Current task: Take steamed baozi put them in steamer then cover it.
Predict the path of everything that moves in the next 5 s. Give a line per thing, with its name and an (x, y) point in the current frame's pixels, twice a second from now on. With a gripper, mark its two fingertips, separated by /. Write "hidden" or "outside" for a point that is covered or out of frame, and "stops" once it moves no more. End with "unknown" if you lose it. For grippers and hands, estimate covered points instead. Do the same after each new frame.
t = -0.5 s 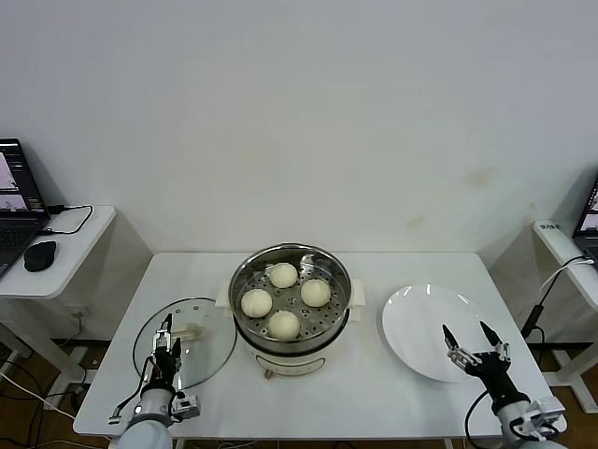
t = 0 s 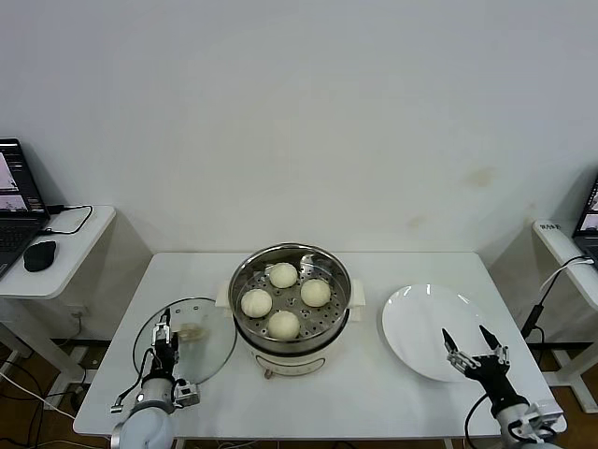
glass lid with cream handle: (185, 342) (185, 342) (185, 342) (180, 343) (166, 334) (166, 313) (179, 288) (207, 280) (244, 284) (282, 288) (290, 290)
robot's left gripper: (171, 309)/(179, 332) (170, 302)/(179, 325) (172, 306)/(180, 324) (173, 315)/(175, 320) (161, 312)/(162, 314) (128, 279)/(130, 281) (138, 250)/(140, 252) (207, 242)/(208, 245) (266, 245)/(267, 247) (282, 253)/(283, 256) (290, 258)/(290, 260)

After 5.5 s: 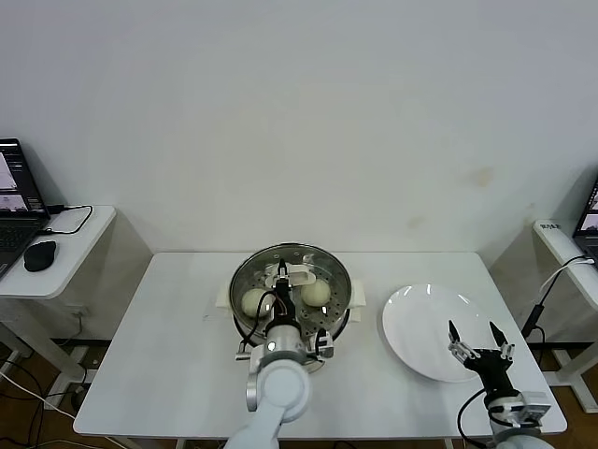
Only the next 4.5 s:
robot's left gripper: (287, 260)/(287, 262) (286, 260)/(286, 262) (287, 262)/(288, 264) (287, 260)/(288, 270) (286, 254)/(291, 280) (255, 248)/(268, 278) (175, 265)/(209, 289) (152, 323)/(194, 335) (143, 348)/(186, 357) (148, 352)/(190, 361)
robot's right gripper: (495, 325)/(457, 322) (495, 326)/(457, 323) (496, 327)/(457, 323) (496, 327)/(457, 323) (496, 329)/(457, 325) (492, 332)/(454, 330) (467, 331)/(429, 331) (448, 341)/(411, 343) (446, 351)/(408, 352) (447, 356)/(408, 359)

